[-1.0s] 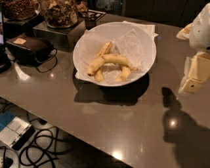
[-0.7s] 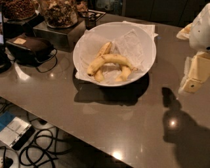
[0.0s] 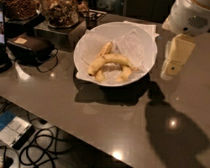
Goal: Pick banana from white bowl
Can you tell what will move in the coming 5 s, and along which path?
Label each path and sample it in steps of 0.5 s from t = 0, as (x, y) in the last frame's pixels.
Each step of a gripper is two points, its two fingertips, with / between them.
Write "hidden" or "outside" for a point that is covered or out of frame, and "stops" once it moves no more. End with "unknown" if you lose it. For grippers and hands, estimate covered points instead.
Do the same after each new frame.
robot gripper: (166, 78)/(163, 27) (155, 73)/(152, 24) (145, 69)/(142, 22) (132, 65)/(129, 20) (126, 63)/(122, 20) (120, 62)/(118, 24) (114, 62)/(114, 29) (111, 63)/(112, 35) (111, 66)/(113, 40) (110, 70)/(112, 44) (109, 73)/(111, 50)

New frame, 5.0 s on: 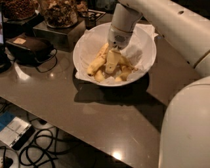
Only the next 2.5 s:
yellow banana: (111, 61) (110, 62) (108, 61) (105, 57) (101, 51) (98, 47)
robot gripper: (109, 73)/(111, 50) (110, 69)/(111, 57) (110, 66)/(111, 57) (107, 63)/(109, 53) (103, 58)/(105, 48) (101, 54)/(103, 44)

